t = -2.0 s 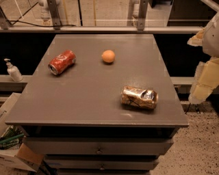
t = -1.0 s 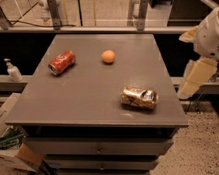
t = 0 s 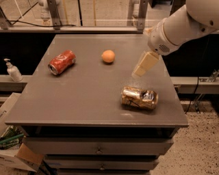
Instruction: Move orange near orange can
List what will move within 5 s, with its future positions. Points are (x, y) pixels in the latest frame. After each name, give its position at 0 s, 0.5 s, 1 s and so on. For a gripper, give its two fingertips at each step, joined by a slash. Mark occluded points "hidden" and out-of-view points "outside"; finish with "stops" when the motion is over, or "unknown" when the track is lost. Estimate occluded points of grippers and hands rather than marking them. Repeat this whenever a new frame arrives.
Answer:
orange fruit: (108, 56) (108, 56) (108, 56) (108, 56) (108, 56) (108, 56) (108, 56) (107, 57) (109, 57) (115, 54) (124, 50)
robot gripper: (134, 76)/(144, 32) (134, 76)/(143, 33) (126, 75)/(136, 35) (116, 72)/(127, 38) (110, 70)/(119, 41) (106, 70)/(115, 43) (102, 70)/(111, 45) (102, 67)/(107, 51) (105, 64)/(107, 52) (111, 61)/(113, 49) (120, 58)/(122, 45)

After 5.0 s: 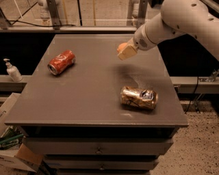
orange fruit: (124, 50) (140, 51) (153, 57) (164, 63) (170, 73) (169, 82) (169, 87) (165, 89) (164, 94) stops
robot gripper: (120, 58)/(122, 45) (136, 60)/(138, 47) (149, 66)/(150, 52) (161, 73)/(161, 58) (169, 83)/(167, 66) (168, 92)/(165, 74) (168, 97)/(164, 79) (164, 100)/(159, 82) (164, 105)/(158, 87) stops

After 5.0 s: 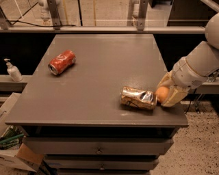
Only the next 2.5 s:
robot gripper: (163, 105)/(157, 87) (165, 107)/(156, 81) (173, 115)/(157, 75) (182, 117)/(163, 72) (196, 114)/(179, 68) (205, 112)/(190, 65)

